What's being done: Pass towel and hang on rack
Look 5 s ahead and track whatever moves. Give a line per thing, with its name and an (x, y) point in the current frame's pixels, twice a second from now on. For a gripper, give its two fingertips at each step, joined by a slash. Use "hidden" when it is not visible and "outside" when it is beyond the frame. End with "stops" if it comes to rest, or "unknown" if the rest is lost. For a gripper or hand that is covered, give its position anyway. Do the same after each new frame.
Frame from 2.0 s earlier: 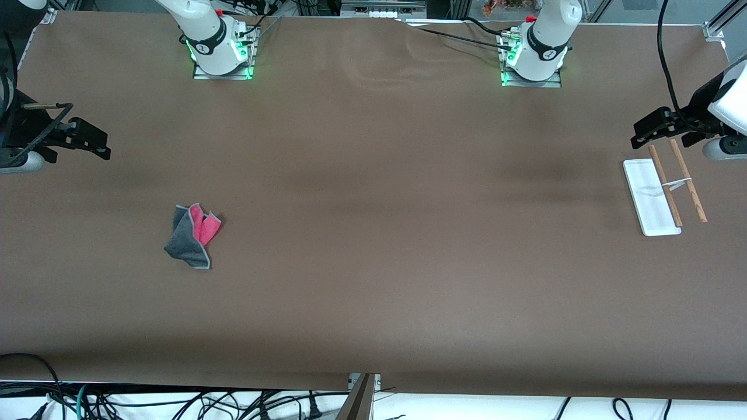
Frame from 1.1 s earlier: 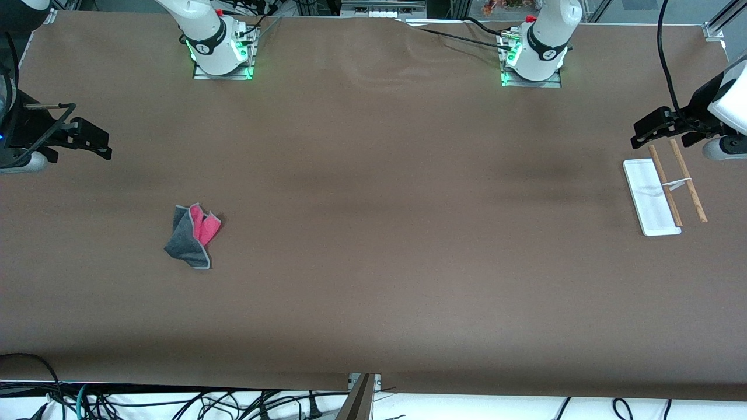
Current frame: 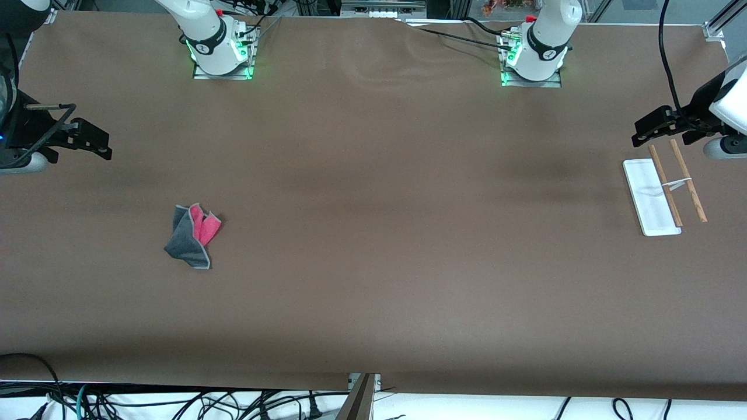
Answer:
grey and pink towel: (194, 236) (194, 236) (194, 236) (194, 236) (194, 236) (194, 236) (194, 236) (195, 236) (195, 247) (193, 270) (241, 265)
robot's right gripper: (58, 158)/(107, 156) (61, 161)/(110, 158) (95, 199)/(138, 196) (144, 239)/(182, 235) (176, 255)/(209, 250) (185, 256)/(216, 251) (183, 256)/(214, 251) (193, 256)/(204, 255) (178, 269)/(179, 269) (164, 267)/(165, 267) (230, 248)/(231, 248)

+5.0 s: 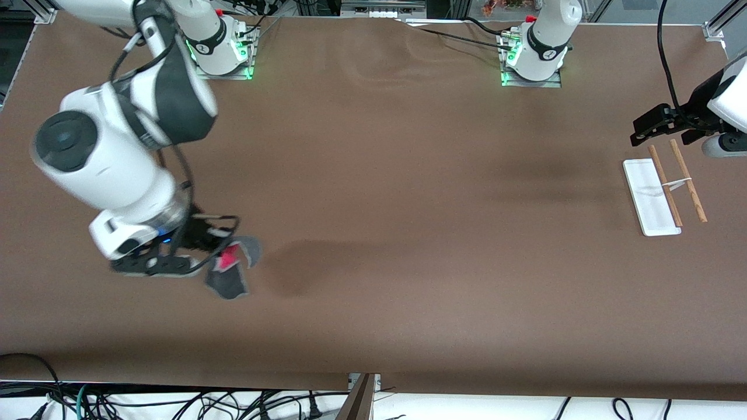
grey and pink towel: (231, 268) (351, 232) (407, 210) (407, 204) (413, 203) (419, 201) stops
robot's left gripper: (634, 141)/(681, 139) (624, 156)/(670, 155) (605, 175)/(648, 174) (561, 180)/(594, 193) (479, 183)/(506, 202) (429, 169)/(451, 194) (444, 172)/(462, 200) (442, 161)/(459, 192) (423, 145)/(438, 178) (425, 154)/(439, 183) (426, 162)/(439, 189)
robot's right gripper: (220, 252)/(221, 252) (334, 215)/(335, 215) (401, 190)/(402, 190) (413, 182)/(414, 182) (423, 176)/(424, 176) stops

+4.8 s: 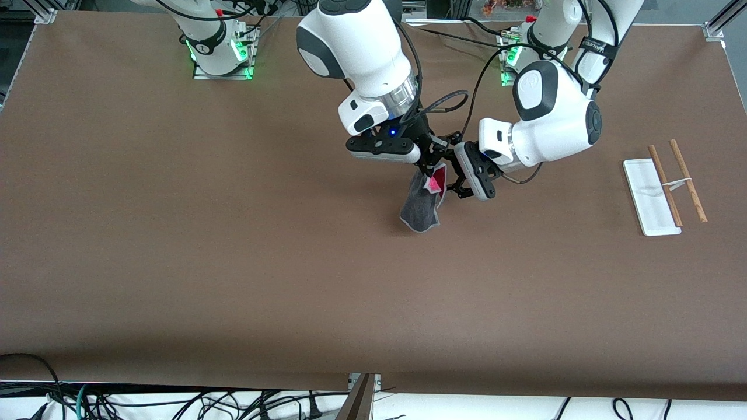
grey and pink towel: (424, 199) (423, 200) (423, 201) (423, 201) (423, 201) (423, 202) (422, 203) (420, 204) (418, 205) (420, 207) (447, 212)
robot's left gripper: (426, 159)/(440, 188) (428, 172)/(434, 183) (428, 172)/(434, 184) (443, 179)/(458, 210) (439, 182)/(453, 215) (442, 186)/(454, 221) (437, 183)/(446, 220) (435, 178)/(440, 214) (432, 181)/(433, 201) (432, 187)/(432, 188) (452, 193)/(453, 194)

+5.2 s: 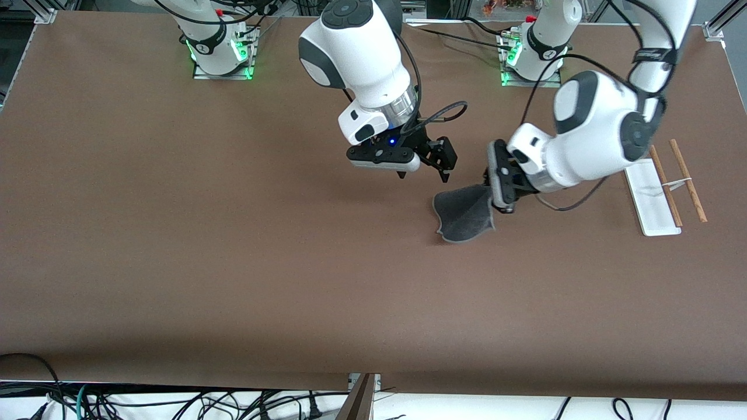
grey and pink towel: (465, 213) (547, 205) (613, 189) (667, 170) (680, 170) (683, 168) (680, 169) (671, 170) stops
robot's left gripper: (478, 193)/(478, 194) (555, 183)/(555, 184) (630, 166)/(630, 167) (696, 149)/(696, 150) (719, 154)/(719, 154) (727, 160)/(727, 161) (724, 158)/(727, 168) (744, 164)/outside (746, 166)/outside (709, 179)/(732, 211) (648, 174)/(682, 203)
robot's right gripper: (404, 178)/(444, 181) (366, 209)/(407, 209) (254, 221)/(298, 218) (108, 213)/(155, 210) (82, 181)/(129, 180) (53, 166)/(101, 167) (48, 159)/(96, 159) (45, 158)/(93, 156) (42, 158)/(90, 157) stops

